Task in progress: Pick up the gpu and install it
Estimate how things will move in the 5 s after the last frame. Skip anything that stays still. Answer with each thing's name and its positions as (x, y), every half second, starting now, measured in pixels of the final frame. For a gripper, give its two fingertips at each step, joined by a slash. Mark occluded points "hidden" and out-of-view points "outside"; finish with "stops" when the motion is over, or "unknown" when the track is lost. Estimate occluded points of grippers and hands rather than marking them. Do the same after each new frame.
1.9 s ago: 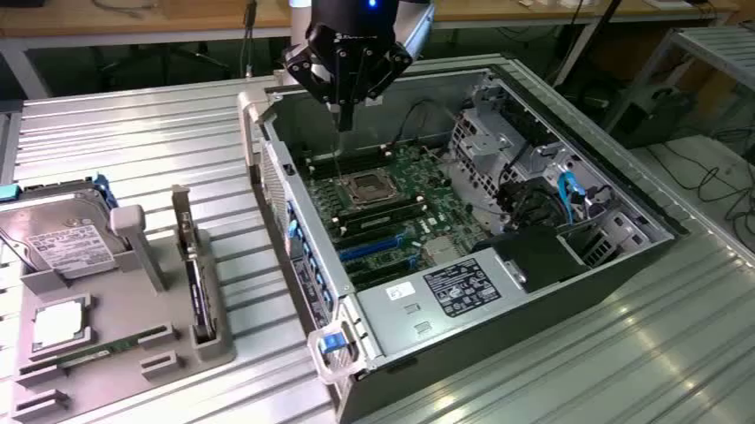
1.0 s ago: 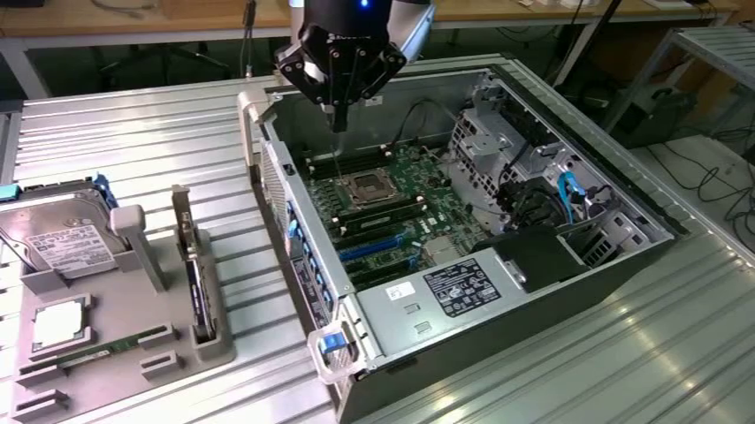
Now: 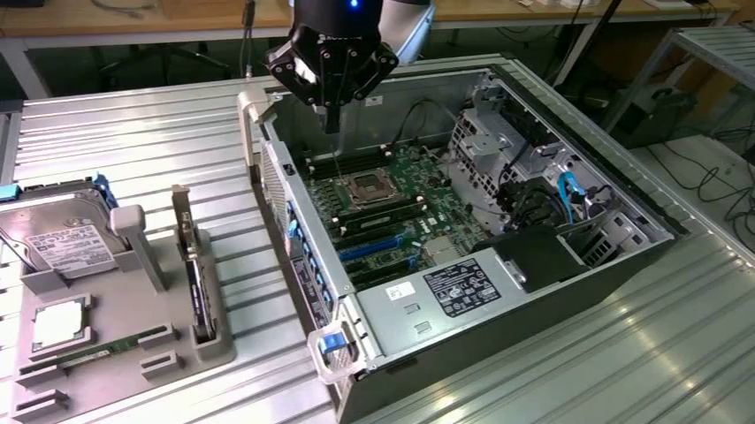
gripper: (330, 128)/(330, 128) (328, 129)/(327, 129) (325, 129)/(324, 129) (322, 130)/(321, 130) (318, 130)/(317, 130) (313, 131)/(312, 131) (309, 133)/(308, 133) (304, 135)/(303, 135) (298, 137)/(297, 137) (292, 139)/(291, 139) (285, 141)/(284, 141)

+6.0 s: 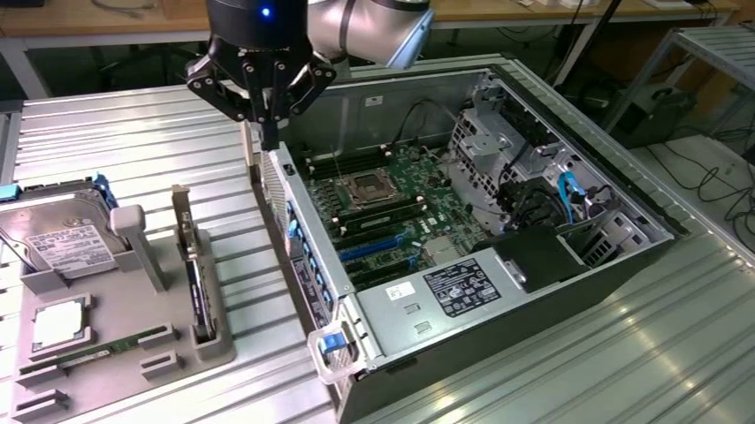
gripper: (270, 145)/(270, 145) (259, 148)/(258, 148) (251, 150)/(250, 150) (243, 152)/(242, 152) (232, 156)/(231, 156) (223, 158)/(223, 158) (214, 161)/(213, 161) (205, 163)/(204, 163) (196, 166)/(195, 166) (185, 169)/(184, 170) (175, 173)/(175, 173)

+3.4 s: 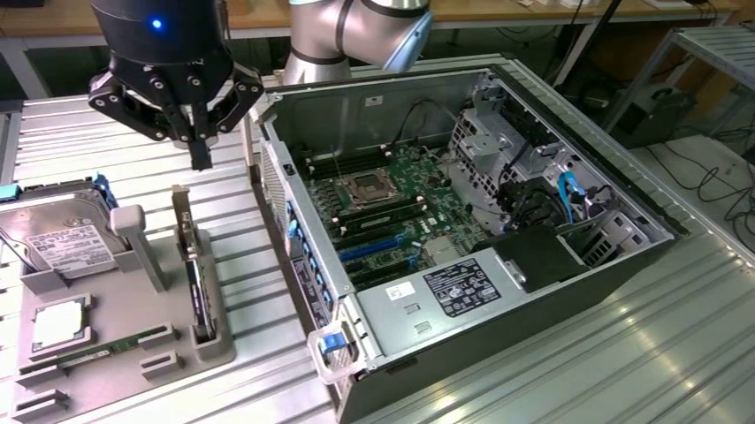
gripper: (206, 163)/(206, 163) (198, 165)/(197, 165) (188, 168)/(187, 169) (177, 172)/(177, 172) (167, 176)/(166, 176) (156, 179)/(155, 179) (150, 181)/(149, 181) (149, 181)/(149, 181) (149, 181)/(149, 181) (154, 181)/(144, 182) (166, 179)/(132, 184)

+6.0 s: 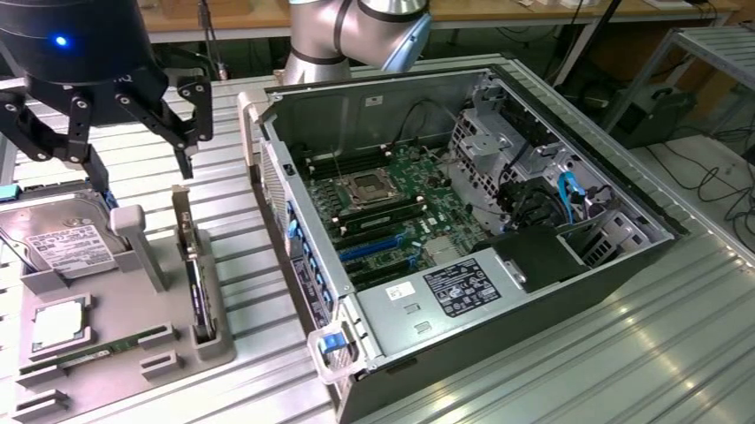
gripper: (185, 173)/(109, 185) (187, 179)/(112, 191) (189, 186)/(116, 198) (191, 195)/(120, 207) (193, 202)/(123, 214) (196, 213)/(127, 226) (200, 226)/(131, 239) (201, 231)/(133, 245) (201, 233)/(134, 247) stops

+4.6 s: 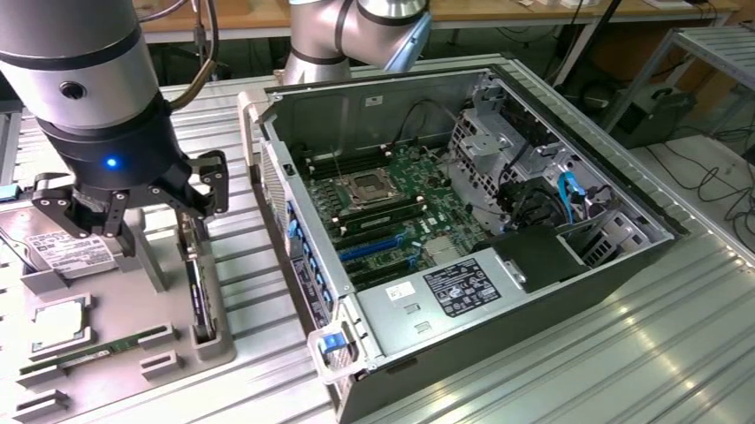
gripper: (202, 236)/(136, 249) (203, 239)/(137, 252) (204, 244)/(139, 258) (206, 251)/(142, 265) (208, 259)/(145, 273) (209, 263)/(147, 277) (209, 263)/(147, 277) (209, 263)/(147, 277) (210, 264)/(147, 278) (211, 268)/(149, 282) (219, 270)/(158, 283)

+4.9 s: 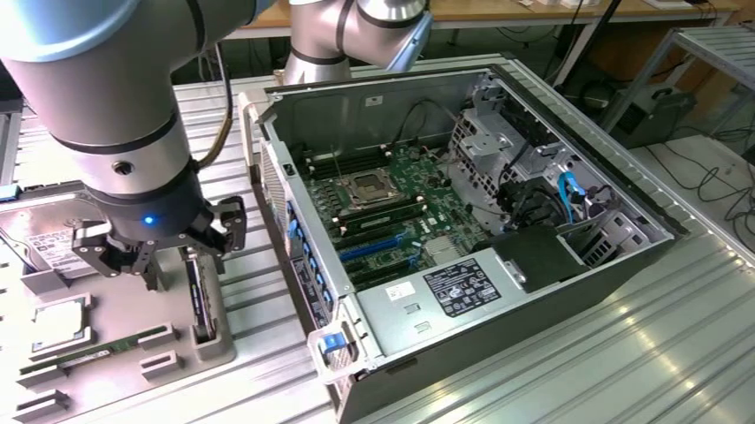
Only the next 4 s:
gripper: (218, 269)/(157, 283) (219, 274)/(160, 288) (217, 279)/(158, 293) (214, 284)/(155, 298) stops

